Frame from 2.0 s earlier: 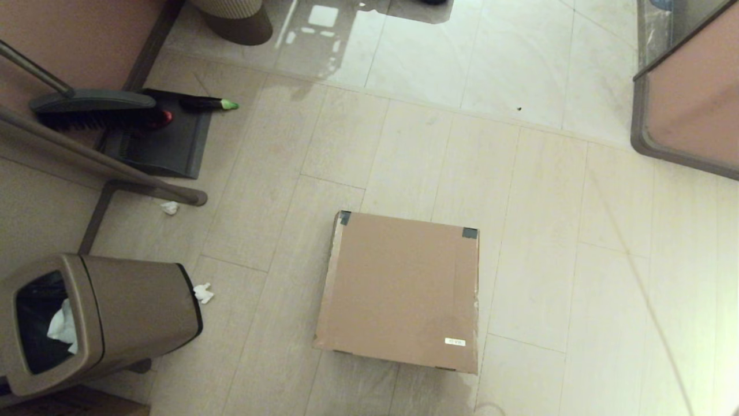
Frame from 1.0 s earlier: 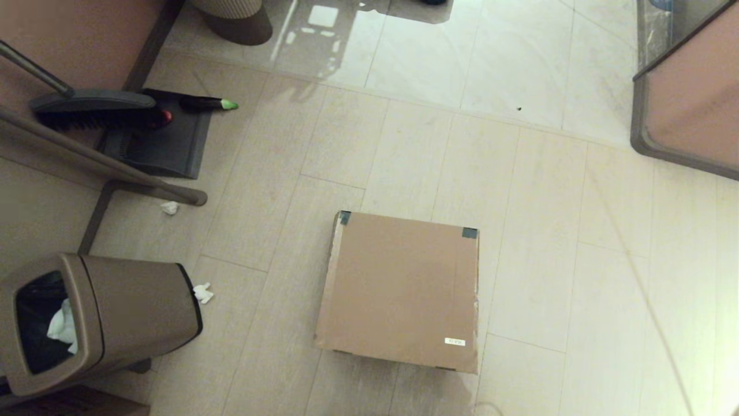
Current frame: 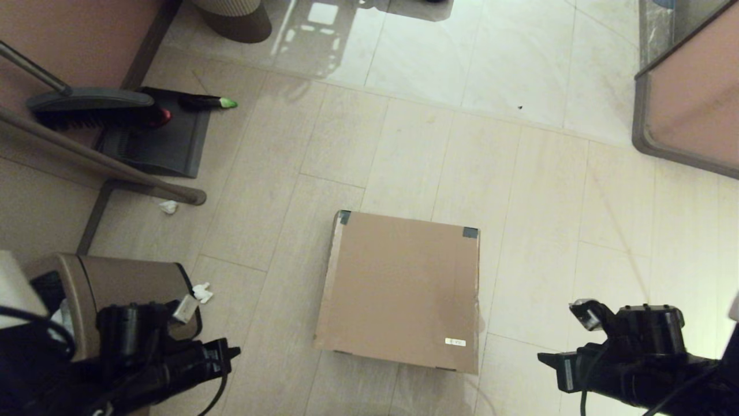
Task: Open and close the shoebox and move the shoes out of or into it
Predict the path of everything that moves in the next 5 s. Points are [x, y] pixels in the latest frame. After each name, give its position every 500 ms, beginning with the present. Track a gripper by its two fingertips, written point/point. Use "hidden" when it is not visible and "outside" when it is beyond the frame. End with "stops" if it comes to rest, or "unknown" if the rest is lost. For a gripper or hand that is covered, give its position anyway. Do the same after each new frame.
brown cardboard shoebox: [400, 292] [400, 292] [400, 293] [405, 294] [410, 296] [416, 305] [415, 305] [411, 305] [405, 302] [397, 297] [394, 295]
robot's left gripper: [231, 361]/[232, 360] [280, 299]/[282, 299] [307, 289]/[308, 289] [320, 288]/[321, 287] [327, 286]/[328, 286] [323, 283]/[324, 283] [316, 276]/[318, 276] [311, 272]/[312, 272] [300, 258]/[301, 258] [294, 239]/[296, 239] [283, 231]/[285, 230]
robot's right gripper: [541, 355]/[542, 355] [506, 327]/[508, 327] [485, 307]/[487, 307] [472, 305]/[473, 305] [466, 313]/[467, 313] [478, 326]/[479, 327] [488, 333]/[489, 334] [488, 345]/[489, 346] [486, 350]/[486, 350] stops

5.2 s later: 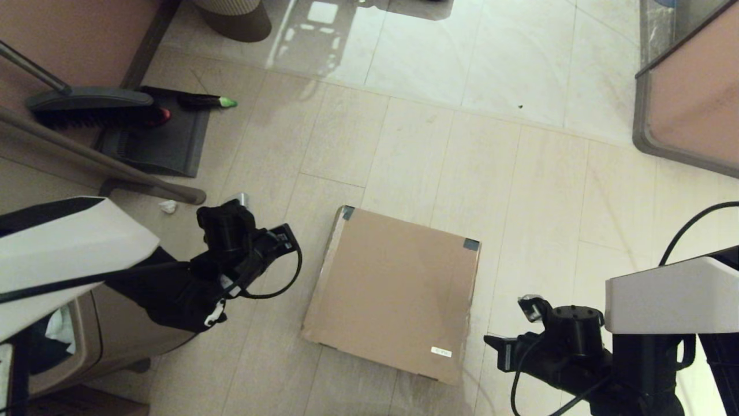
brown cardboard shoebox: [394, 295] [394, 295] [395, 296] [404, 298] [416, 303] [430, 309] [421, 305] [413, 301] [414, 297] [415, 294] [410, 292]
robot's left gripper: [285, 235]/[286, 234] [297, 245]/[298, 245] [318, 270]/[320, 269] [327, 277]/[328, 277] [331, 295]/[332, 295] [347, 312]/[348, 312] [340, 317]/[342, 317] [326, 310]/[327, 310] [325, 298]/[326, 298] [322, 278]/[324, 277] [315, 266]/[316, 265]
robot's right gripper: [486, 339]/[487, 339] [478, 333]/[479, 333] [477, 329]/[479, 329] [492, 330]/[493, 330] [501, 332]/[503, 332] [501, 330]/[502, 330] [491, 321]/[492, 321] [480, 315]/[481, 315] [477, 313]/[479, 314] [478, 326]/[479, 327] [478, 327]/[479, 327]

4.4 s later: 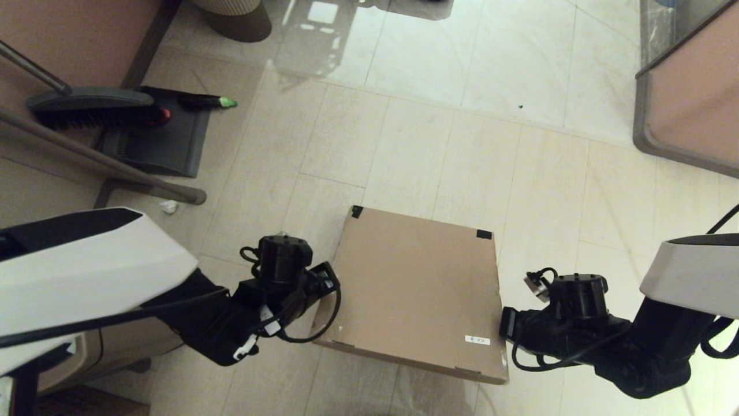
brown cardboard shoebox: [416, 295] [411, 293] [407, 291] [403, 289] [400, 281] [404, 265] [413, 214] [399, 233] [399, 235] [406, 238] [411, 240]
dark teal slipper: hidden hidden hidden hidden [396, 296] [396, 296] [396, 296] [396, 296] [397, 296] [406, 298] [411, 300]
robot's left gripper: [323, 280]/[325, 280] [319, 269]/[320, 269] [300, 246]/[301, 245] [270, 242]/[271, 241] [268, 269]/[269, 268] [284, 274]/[285, 273] [297, 273]/[298, 272] [302, 268]/[303, 267] [309, 265]/[310, 264] [321, 284]/[322, 283] [335, 288]/[336, 287]
robot's right gripper: [478, 323]/[479, 324] [478, 327]/[479, 327] [477, 326]/[478, 327] [475, 324]/[476, 325] [477, 308]/[477, 309] [482, 258]/[482, 259] [484, 201]/[484, 202] [472, 219]/[473, 220] [471, 241]/[472, 241] [489, 251]/[491, 251] [496, 265]/[498, 265]

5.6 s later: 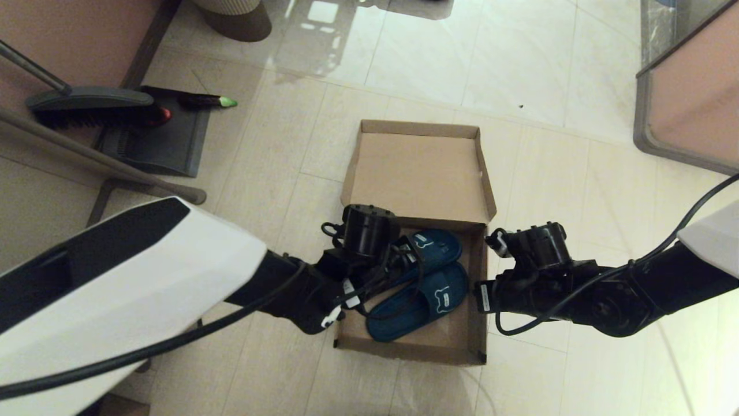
dark teal slipper: [408, 258] [408, 258] [408, 258] [408, 258] [408, 258] [407, 258] [406, 260] [400, 260] [320, 243] [240, 225] [242, 225]
robot's left gripper: [408, 256]/[409, 255] [432, 258]/[433, 258] [409, 268]/[432, 259] [395, 264]/[427, 252] [405, 261]/[440, 248] [416, 260]/[448, 249] [432, 260]/[434, 259] [427, 256]/[429, 256] [397, 223]/[399, 221] [264, 189]/[266, 187] [232, 196]/[233, 195]
robot's right gripper: [475, 290]/[476, 290] [499, 292]/[501, 293] [516, 301]/[518, 301] [523, 310]/[525, 310] [525, 309]/[526, 309] [527, 306]/[529, 306] [530, 302]/[532, 303] [532, 298]/[534, 298] [536, 301]/[537, 302] [534, 287]/[536, 287] [522, 282]/[524, 282]

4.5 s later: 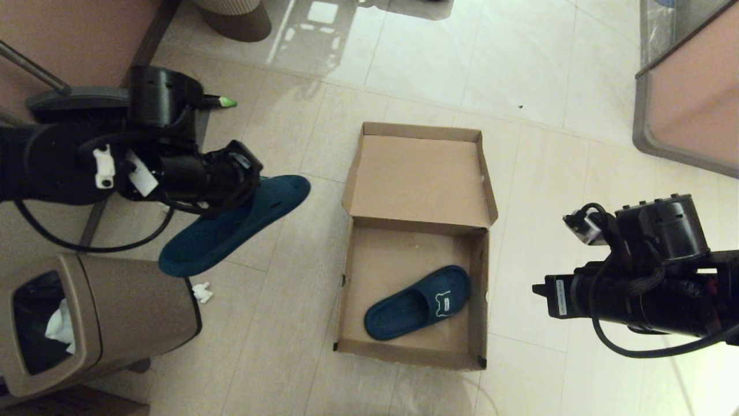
dark teal slipper: [234, 224] [243, 225] [251, 226] [257, 228] stops
robot's left gripper: [255, 189]/[257, 187] [233, 197]/[234, 196] [248, 204]/[249, 202] [261, 222]/[265, 216] [248, 231]/[263, 208] [268, 255]/[294, 224] [370, 291]/[407, 264] [414, 295]/[454, 273] [426, 292]/[466, 276] [421, 298]/[461, 287] [418, 296]/[459, 287]
robot's right gripper: [533, 286]/[535, 286] [522, 282]/[524, 282] [523, 287]/[524, 287] [524, 285]/[526, 285] [527, 287]/[529, 287] [527, 295]/[529, 295] [530, 280]/[531, 280] [540, 272]/[541, 272] [545, 262]/[547, 262] [549, 263]/[551, 263] [552, 264]/[553, 264]

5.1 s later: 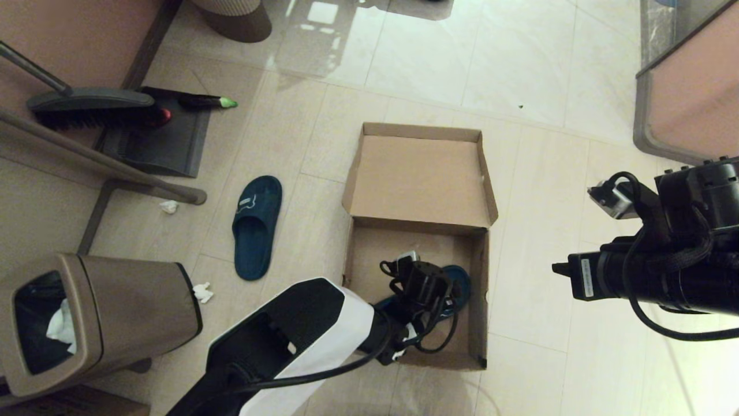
dark teal slipper: [418, 303] [424, 296] [426, 295] [427, 294] [430, 292] [429, 281] [415, 256] [357, 225] [281, 201] [274, 202] [286, 213]
robot's left gripper: [419, 294]/[460, 285] [428, 293]/[471, 287] [433, 297]/[475, 293] [441, 297]/[468, 295] [453, 297]/[455, 296] [452, 283]/[454, 283] [437, 253]/[439, 252] [367, 204]/[369, 203] [271, 180]/[273, 178] [268, 183]/[269, 181] [279, 196]/[279, 194]
robot's right gripper: [552, 264]/[554, 264] [553, 258]/[555, 257] [554, 256]/[556, 256] [554, 253]/[556, 253] [555, 253]/[557, 252] [554, 243]/[556, 243] [547, 239]/[548, 239] [532, 249]/[534, 249] [514, 258]/[516, 257] [513, 264]/[515, 263] [514, 265]/[516, 265]

